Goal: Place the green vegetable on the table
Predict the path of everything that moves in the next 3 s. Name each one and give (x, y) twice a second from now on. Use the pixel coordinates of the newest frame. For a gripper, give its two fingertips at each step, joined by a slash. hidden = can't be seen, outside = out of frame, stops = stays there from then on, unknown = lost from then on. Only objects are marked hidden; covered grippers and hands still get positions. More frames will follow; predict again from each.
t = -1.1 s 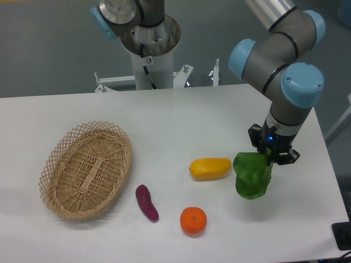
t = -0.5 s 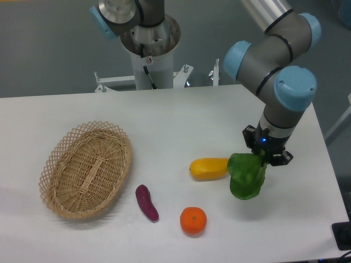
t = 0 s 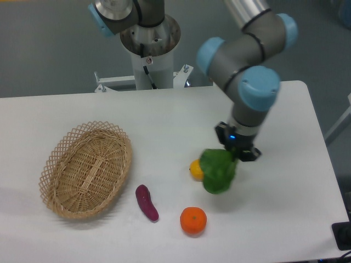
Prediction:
green bok choy: (219, 169) (188, 165) (164, 163) (163, 167) stops
gripper: (235, 158)/(234, 158) (191, 145)/(190, 145) (178, 152)/(173, 148) (189, 161)/(167, 143) (221, 160)/(195, 144) (274, 163)/(247, 144) (299, 169)/(272, 149)

